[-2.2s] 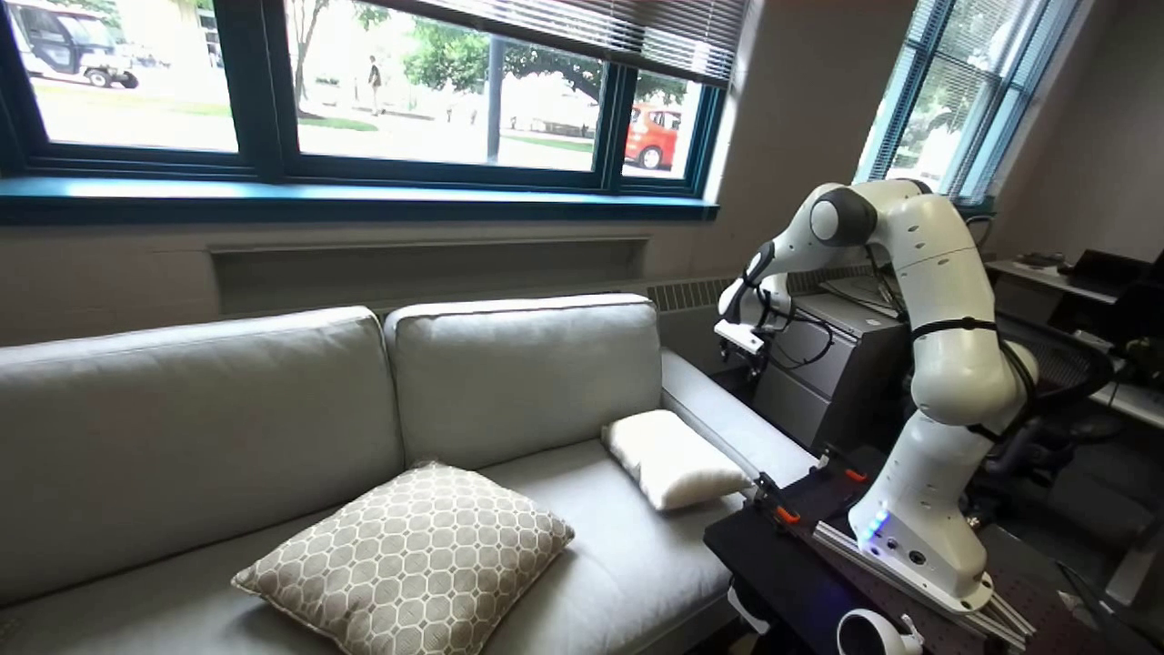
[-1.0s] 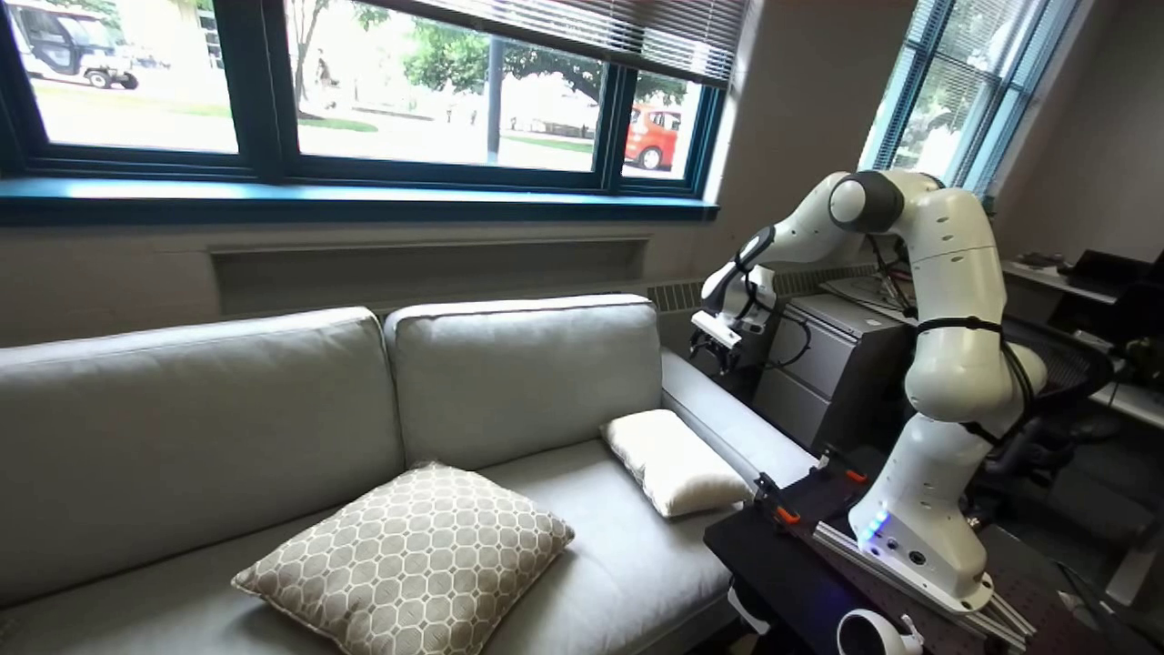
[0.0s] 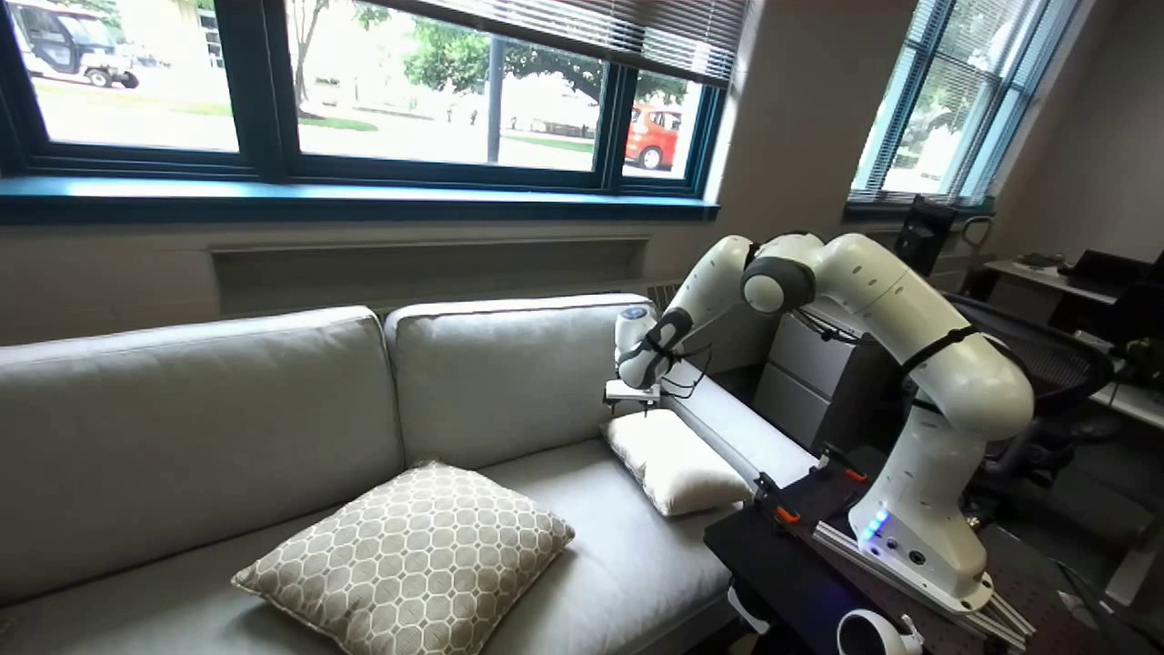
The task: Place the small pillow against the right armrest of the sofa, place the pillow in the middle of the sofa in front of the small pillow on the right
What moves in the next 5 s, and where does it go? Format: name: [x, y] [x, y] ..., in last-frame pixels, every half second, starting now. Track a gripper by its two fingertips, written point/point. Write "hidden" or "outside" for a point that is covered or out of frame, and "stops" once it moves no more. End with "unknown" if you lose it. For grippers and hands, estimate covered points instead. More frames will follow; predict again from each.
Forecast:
small white pillow: [675, 462] [675, 462] [675, 462] [675, 462] [679, 462] [680, 462] [681, 462] [685, 462] [693, 459] [700, 454] [709, 442]
gripper: [644, 412]/[614, 410] [663, 434]/[636, 444] [651, 435]/[625, 448] [637, 428]/[612, 442] [647, 438]/[622, 453] [653, 430]/[628, 444] [645, 450]/[621, 466] [660, 443]/[640, 464] [672, 428]/[663, 443] [675, 414]/[674, 416] [714, 401]/[713, 402]

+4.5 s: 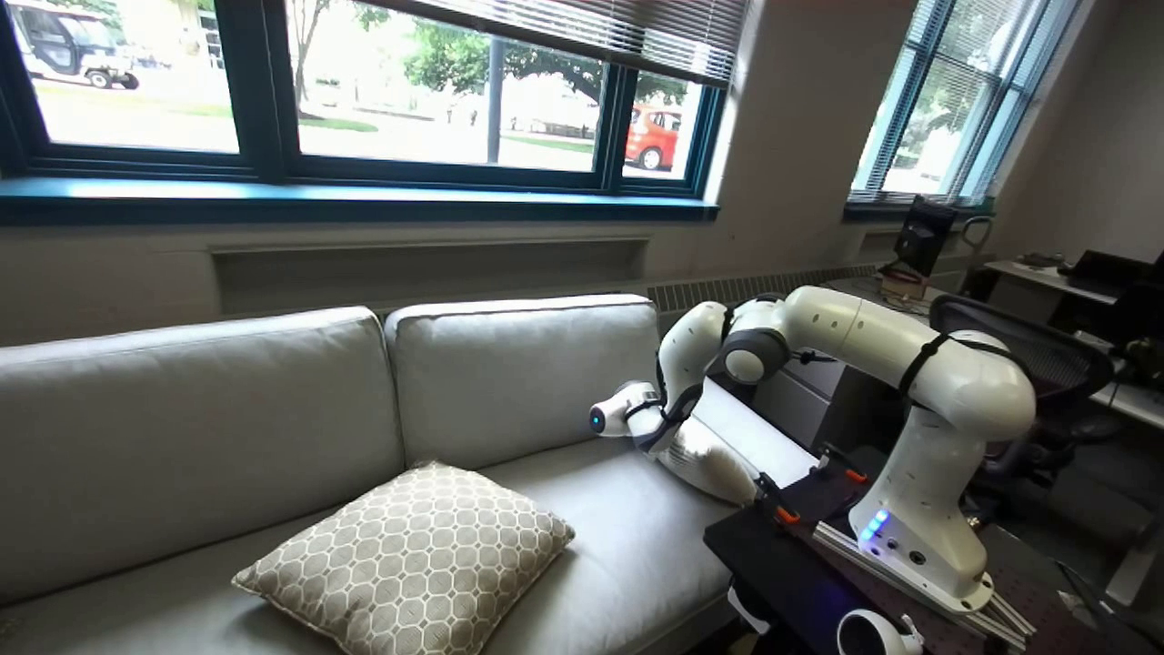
small white pillow: [700, 453] [710, 442] [726, 442] [726, 437] [715, 435] stops
gripper: [676, 413]/[675, 414] [717, 401]/[716, 402] [763, 406]/[762, 407] [784, 415]/[775, 415] [789, 416]/[765, 412] [785, 405]/[757, 399] [782, 384]/[754, 376] [744, 343]/[716, 333] [678, 344]/[649, 333] [662, 353]/[632, 342] [652, 346]/[624, 334]

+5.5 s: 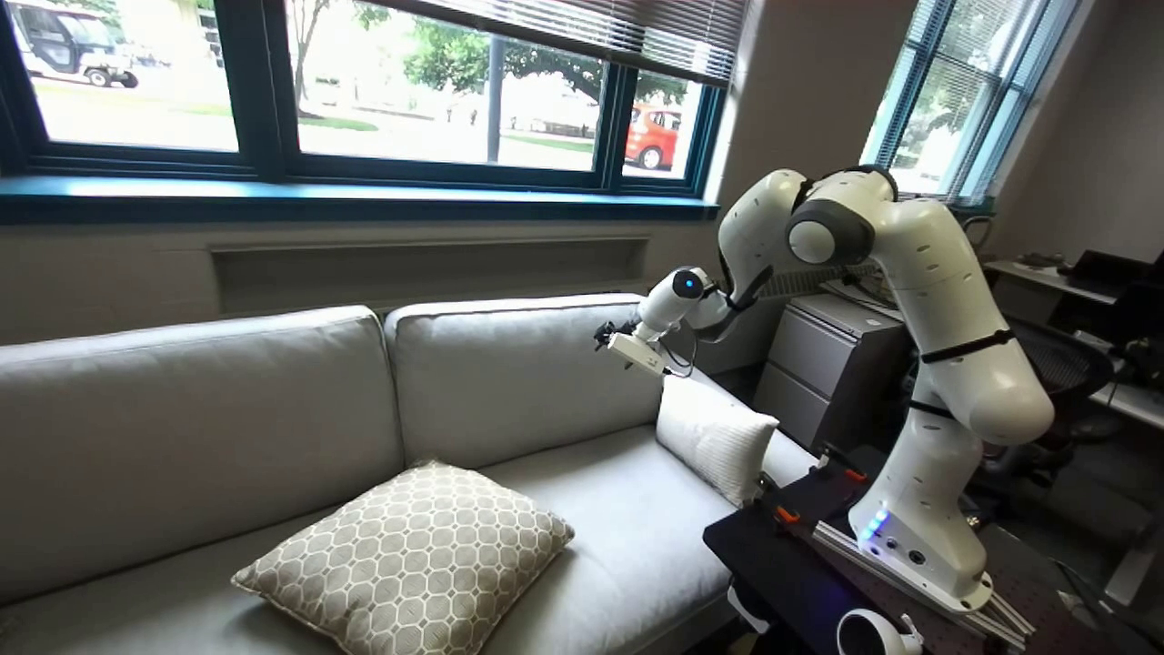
gripper: [624, 363]/[597, 346] [624, 423]/[600, 401] [580, 436]/[562, 408] [569, 439]/[551, 410] [556, 426]/[543, 395] [547, 433]/[541, 405] [537, 435]/[532, 413] [538, 449]/[530, 427] [549, 469]/[546, 454] [556, 517]/[557, 506] [562, 522]/[567, 513]

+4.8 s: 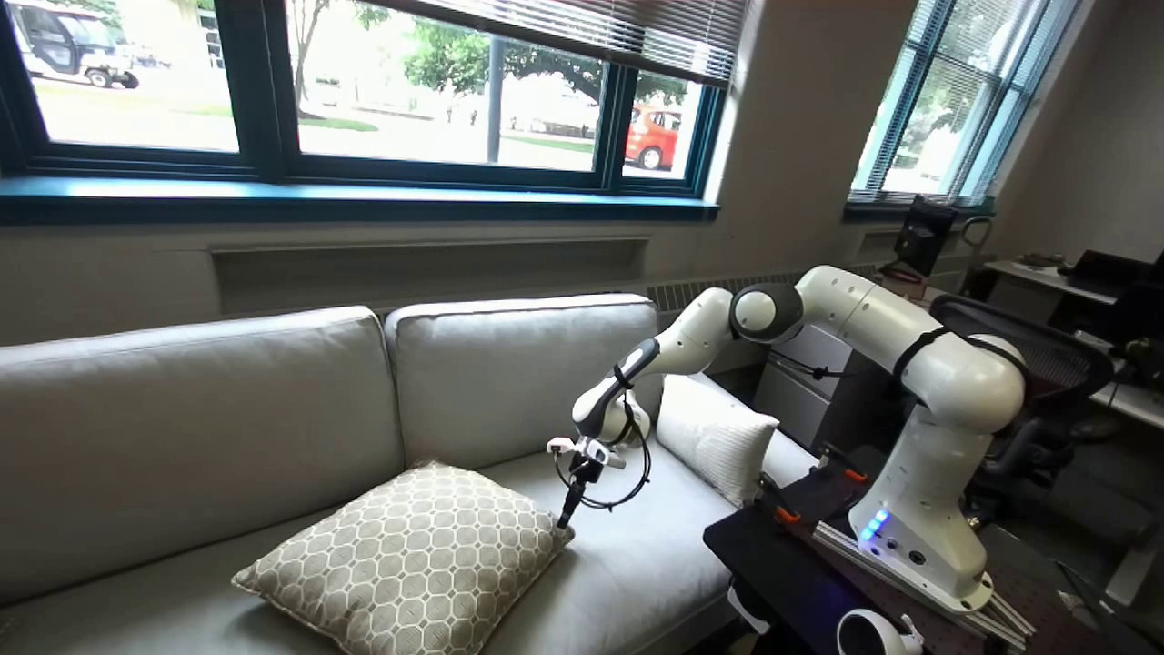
gripper: [562, 524]/[566, 515] [560, 514]/[568, 507] [544, 496]/[553, 495] [535, 504]/[542, 502] [543, 520]/[547, 518] [553, 528]/[556, 526] [554, 524]/[558, 519] [541, 539]/[550, 527] [534, 541]/[541, 533] [534, 544]/[536, 542] [531, 547]/[531, 546]

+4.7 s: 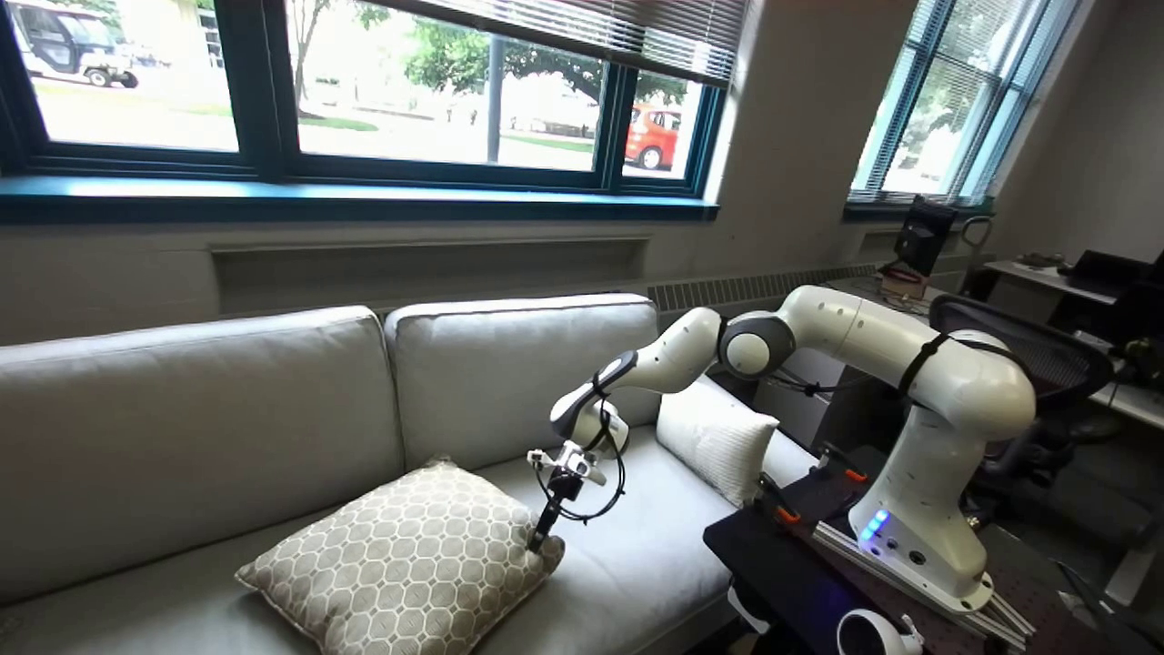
beige patterned pillow: [404, 559] [402, 557] [405, 555] [421, 552] [466, 531] [535, 491] [563, 471] [578, 463] [590, 462] [608, 464] [628, 467]
gripper: [534, 546]/[535, 545] [531, 545]/[530, 545] [535, 524]/[535, 524] [545, 499]/[545, 498] [559, 436]/[559, 435] [577, 387]/[577, 386] [604, 369]/[604, 368] [628, 384]/[629, 383] [653, 383]/[654, 382] [679, 396]/[680, 395] [697, 402]/[698, 402]

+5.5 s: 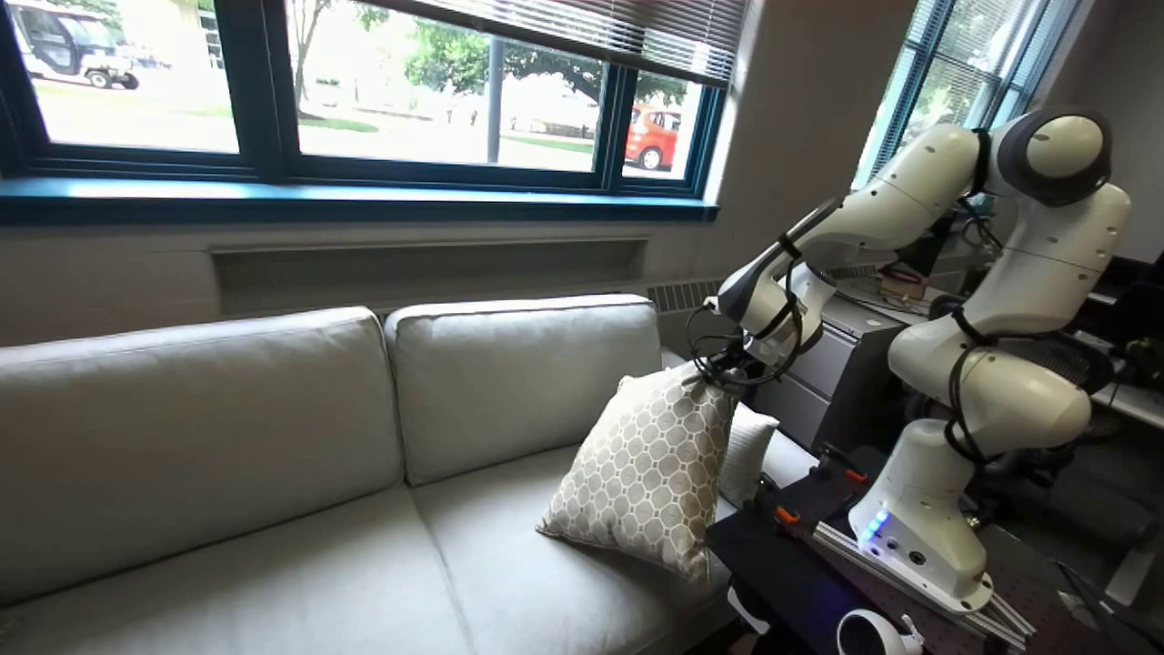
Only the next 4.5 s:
beige patterned pillow: [649, 469] [682, 446] [703, 431] [707, 422] [706, 414] [704, 413] [702, 418] [694, 418] stops
gripper: [706, 378]/[707, 378] [735, 363]/[737, 363] [759, 353]/[761, 353] [762, 346]/[764, 346] [751, 334]/[752, 333] [745, 332]/[746, 331] [747, 344]/[747, 343] [711, 343]/[712, 341] [693, 345]/[694, 344] [691, 364]/[693, 352]

